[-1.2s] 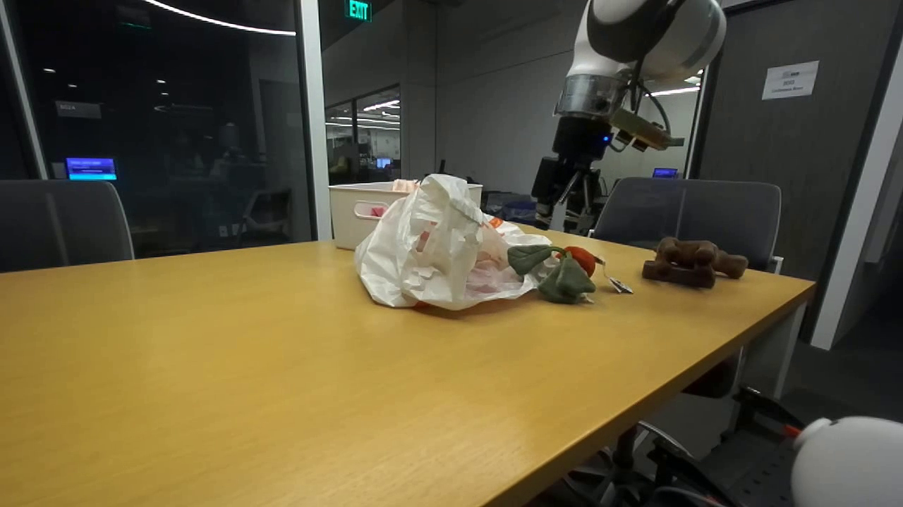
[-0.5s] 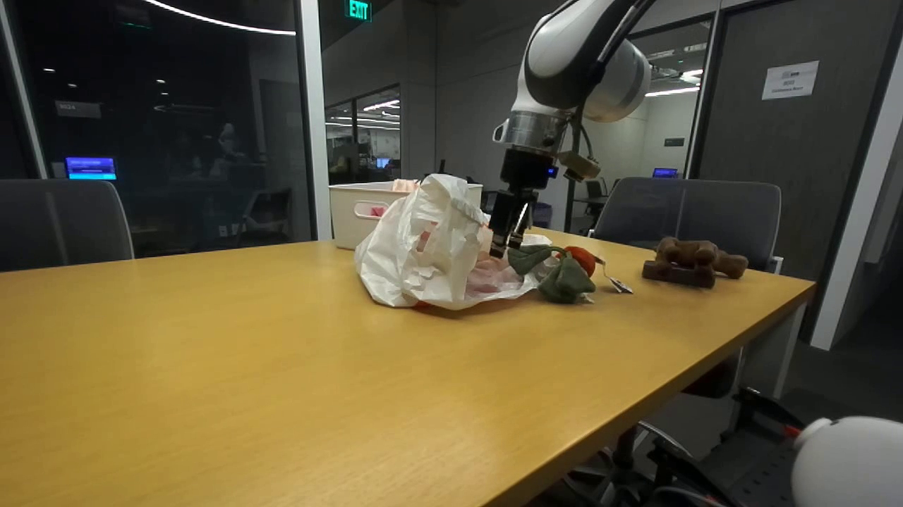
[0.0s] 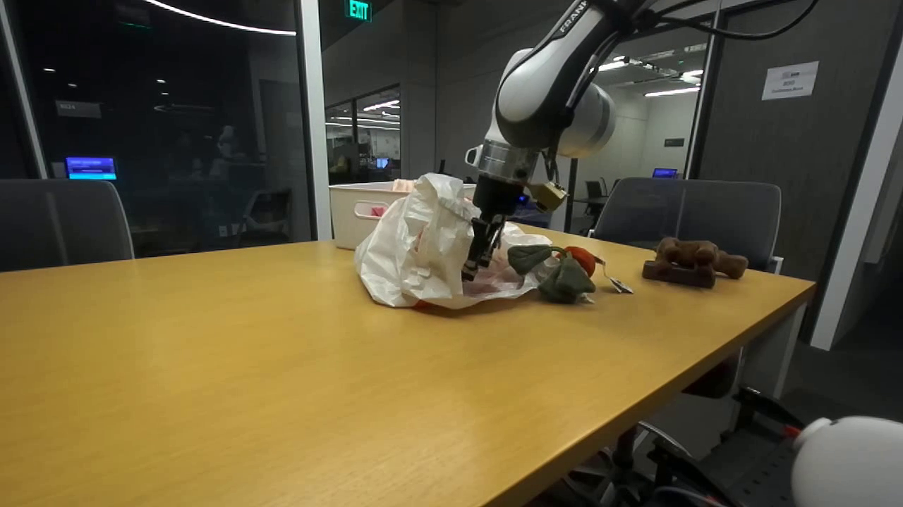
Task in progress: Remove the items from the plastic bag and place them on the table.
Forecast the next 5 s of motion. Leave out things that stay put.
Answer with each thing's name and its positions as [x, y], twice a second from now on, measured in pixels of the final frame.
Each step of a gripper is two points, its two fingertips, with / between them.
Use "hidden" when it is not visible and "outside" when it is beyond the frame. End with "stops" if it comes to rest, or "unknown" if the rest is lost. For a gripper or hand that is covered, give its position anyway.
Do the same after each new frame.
blue sponge: hidden hidden hidden hidden hidden hidden [436, 240] [496, 224] [558, 198] [599, 200] [616, 248]
gripper: [482, 266]/[469, 279] [461, 272]/[450, 291] [448, 262]/[436, 281] [452, 262]/[440, 281] [453, 272]/[443, 287] [446, 273]/[442, 280] [442, 255]/[442, 256] [513, 241]/[512, 242] [598, 217]/[597, 217] [629, 177]/[625, 180] [656, 180]/[634, 187]

